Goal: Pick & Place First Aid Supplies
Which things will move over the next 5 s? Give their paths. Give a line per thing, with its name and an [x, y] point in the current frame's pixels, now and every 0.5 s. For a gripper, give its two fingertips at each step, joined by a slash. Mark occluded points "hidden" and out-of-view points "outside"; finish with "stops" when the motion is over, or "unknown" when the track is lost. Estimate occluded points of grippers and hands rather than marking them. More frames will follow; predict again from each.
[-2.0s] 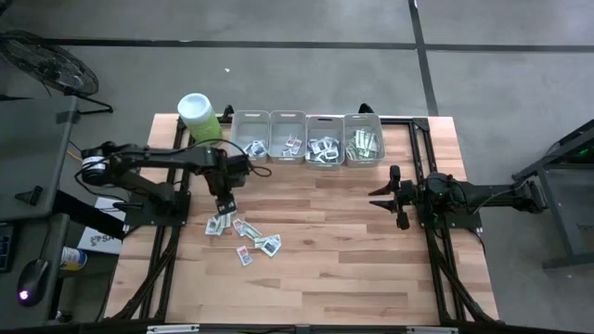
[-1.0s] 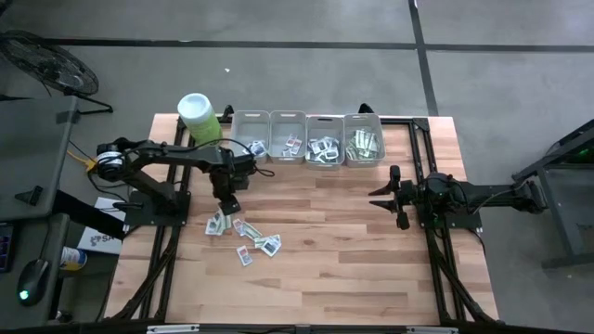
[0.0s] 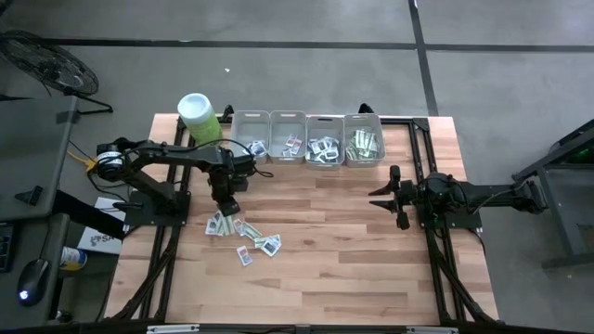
long green bandage packet: [229, 225] [229, 225] [230, 225] [230, 225] [230, 225] [230, 226] [230, 229] [230, 232] [236, 225] [251, 207] [288, 167]
robot's left gripper: [226, 211]/[228, 215] [226, 213]/[226, 213] [230, 211]/[230, 211] [231, 212]/[235, 217] [224, 211]/[231, 220] [224, 216]/[231, 224] [224, 219]/[228, 223] [225, 222]/[226, 222] [225, 224]/[225, 224] [243, 204]/[243, 204] [282, 163]/[282, 163]

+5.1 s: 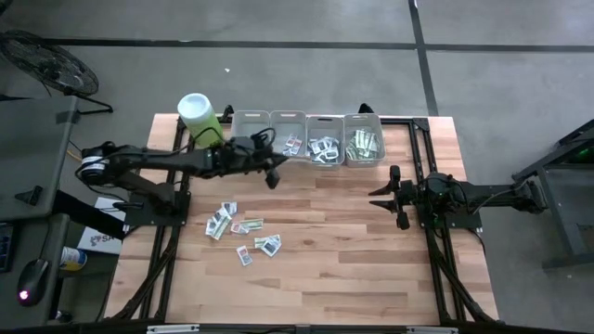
long green bandage packet: [295, 160] [343, 134] [358, 129] [358, 126] [356, 138] [357, 142] [357, 140] [357, 137] stops
robot's left gripper: [287, 157]/[287, 157] [334, 134]/[334, 134] [348, 126]/[348, 126] [349, 124]/[349, 124] [348, 135]/[348, 135] [347, 138]/[347, 138] [347, 135]/[347, 135] [348, 133]/[348, 133] stops
robot's right gripper: [369, 202]/[368, 196] [369, 202]/[368, 196] [369, 203]/[368, 196] [368, 203]/[368, 196] [368, 202]/[368, 196] [368, 202]/[368, 196] [371, 194]/[371, 187] [376, 159]/[380, 154] [378, 147]/[382, 143] [372, 147]/[378, 139] [364, 145]/[371, 134]

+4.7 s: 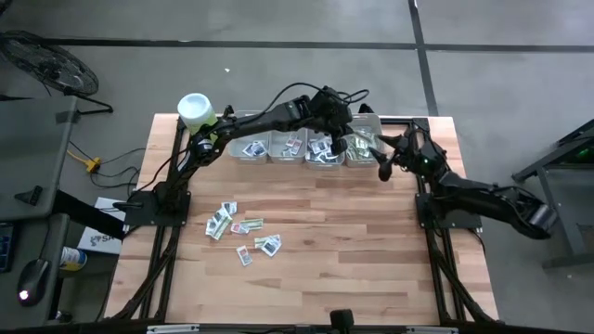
robot's left gripper: [352, 131]/[352, 131] [352, 131]/[352, 131] [351, 131]/[351, 133] [322, 133]/[324, 142] [304, 142]/[306, 150] [285, 159]/[286, 168] [255, 172]/[259, 180] [227, 196]/[232, 203] [228, 201]/[231, 209] [232, 201]/[234, 209] [230, 206]/[230, 210]

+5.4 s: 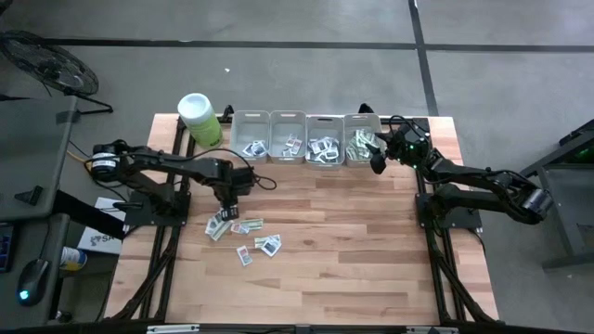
square white wipe packet: [228, 209] [276, 176] [312, 152] [325, 145] [326, 143] [323, 143] stops
robot's left gripper: [232, 206]/[232, 207] [275, 182]/[275, 182] [313, 146]/[313, 146] [327, 142]/[327, 142] [325, 135]/[325, 135] [323, 136]/[325, 138] [310, 134]/[314, 139] [265, 158]/[268, 164] [240, 188]/[244, 193] [231, 206]/[235, 211] [222, 217]/[226, 221]

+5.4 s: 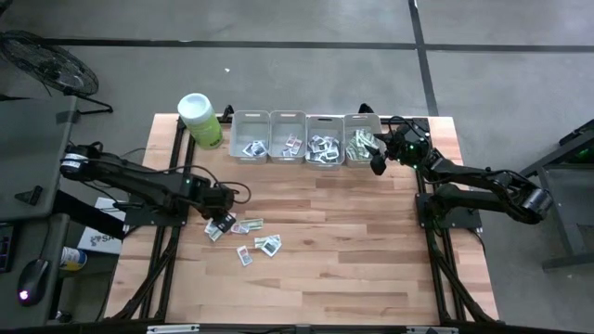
long green bandage packet: [220, 231] [221, 231] [222, 232] [224, 231] [234, 224] [255, 204] [259, 199] [264, 195] [266, 192] [269, 191] [275, 183]
robot's left gripper: [221, 219]/[225, 223] [223, 220]/[227, 223] [226, 222]/[229, 224] [228, 221]/[228, 221] [236, 214]/[236, 214] [260, 195]/[260, 195] [268, 186]/[268, 186] [268, 184]/[268, 184] [268, 184]/[268, 184] [270, 183]/[270, 183] [275, 178]/[275, 178]
robot's right gripper: [363, 145]/[372, 135] [363, 145]/[372, 135] [363, 145]/[372, 135] [363, 145]/[372, 135] [363, 145]/[372, 135] [363, 145]/[372, 136] [362, 147]/[370, 137] [362, 147]/[370, 137] [362, 147]/[370, 137] [362, 147]/[369, 138] [354, 155]/[359, 144]

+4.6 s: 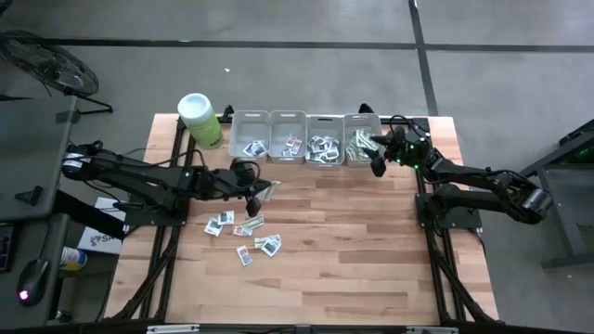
long green bandage packet: [270, 190] [276, 182] [298, 177] [320, 172] [342, 173] [342, 173] [342, 173] [340, 166] [350, 154] [357, 145] [358, 145]
robot's left gripper: [271, 183]/[271, 183] [276, 176]/[276, 176] [295, 171]/[295, 171] [317, 168]/[317, 168] [340, 169]/[340, 169] [342, 170]/[342, 170] [342, 172]/[342, 172] [337, 158]/[339, 165] [328, 151]/[332, 158] [323, 143]/[328, 150] [323, 137]/[328, 144]
robot's right gripper: [361, 148]/[369, 138] [352, 157]/[356, 145] [346, 173]/[346, 158] [343, 180]/[343, 164] [338, 184]/[338, 168] [337, 182]/[337, 174] [337, 177]/[337, 177] [337, 170]/[337, 170] [349, 149]/[349, 149] [363, 139]/[363, 139] [366, 136]/[366, 136]

